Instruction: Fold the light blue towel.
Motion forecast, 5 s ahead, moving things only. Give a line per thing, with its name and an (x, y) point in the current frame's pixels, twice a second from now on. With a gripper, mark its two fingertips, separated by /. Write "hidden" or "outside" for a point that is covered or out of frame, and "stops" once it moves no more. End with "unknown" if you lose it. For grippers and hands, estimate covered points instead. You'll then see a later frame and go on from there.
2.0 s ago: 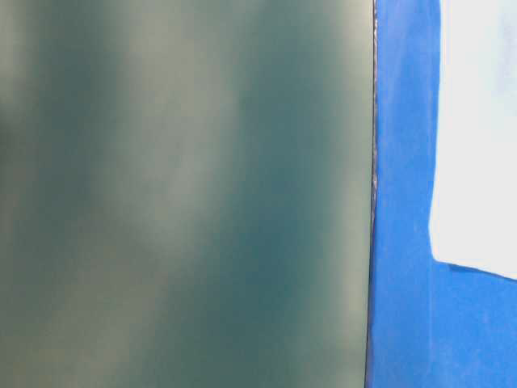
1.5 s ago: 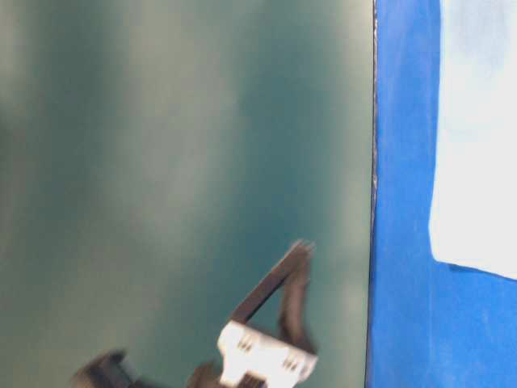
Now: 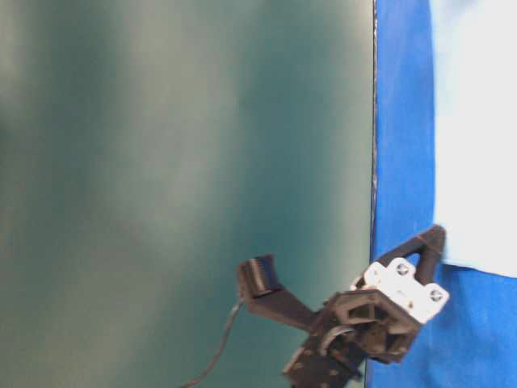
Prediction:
light blue towel: (477, 136) (463, 131) (477, 133) (509, 140) (515, 141) (515, 141) (515, 141) (513, 146) (510, 151) (474, 155) (412, 145)
left gripper: (442, 230)/(435, 228) (419, 225)/(412, 223) (447, 240)/(442, 236) (506, 266)/(505, 262) (515, 273)/(515, 266) (515, 275)/(515, 239) (486, 242)/(446, 234) (495, 244)/(468, 238) (504, 247)/(489, 243) (431, 241)/(424, 238) (297, 234)/(289, 228)

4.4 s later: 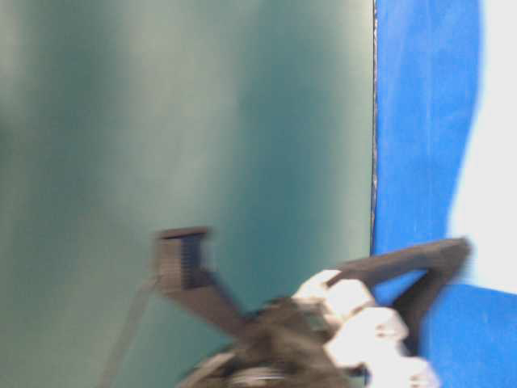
light blue towel: (491, 158) (414, 145) (401, 135) (386, 79) (380, 39) hidden hidden (458, 73) (465, 108) (470, 113) (470, 113)
left gripper: (468, 243)/(461, 241) (301, 233)/(293, 228) (282, 212)/(274, 207) (268, 90)/(259, 88) (268, 0)/(260, 0) outside outside (501, 39)/(494, 43) (515, 108)/(507, 109) (427, 202)/(414, 198) (278, 310)/(268, 305)
right gripper: outside outside outside outside (252, 76)/(256, 72) outside outside (346, 149)/(350, 144) (356, 160)/(361, 154) (327, 113)/(333, 107) (272, 36)/(280, 30)

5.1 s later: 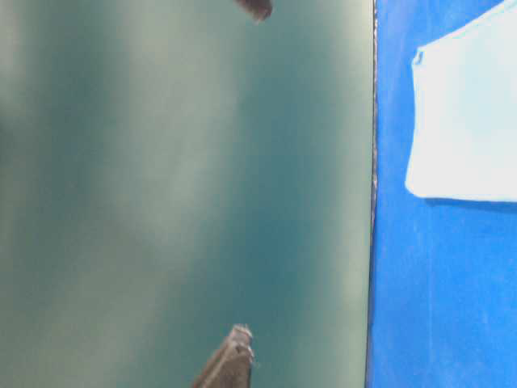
light blue towel: (470, 113) (470, 113) (470, 113) (470, 113) (470, 113) (464, 112) (438, 109) (454, 102) (496, 97) stops
left gripper: (247, 332)/(238, 327) (269, 303)/(259, 299) (321, 216)/(311, 212) (415, 181)/(407, 179) (430, 186)/(425, 183) (410, 183)/(405, 180) (369, 184)/(362, 180) (415, 189)/(406, 185) (515, 195)/(506, 192) (515, 203)/(515, 198) (423, 280)/(409, 252)
right gripper: (261, 20)/(269, 14) (283, 13)/(290, 8) (334, 35)/(341, 29) (420, 66)/(425, 61) (430, 65)/(434, 60) (413, 65)/(418, 60) (361, 59)/(366, 53) (399, 20)/(406, 15) outside outside outside

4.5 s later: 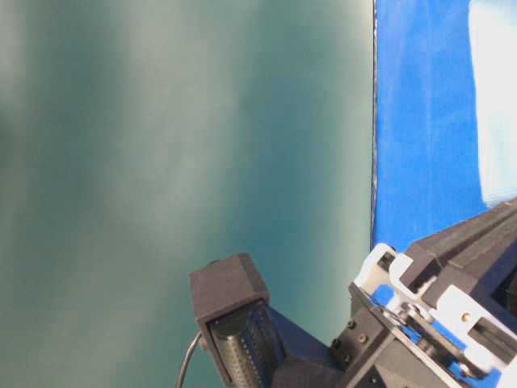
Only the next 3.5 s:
left gripper: (515, 202)/(515, 197) (424, 279)/(410, 251) (331, 357)/(303, 305) outside outside outside outside outside

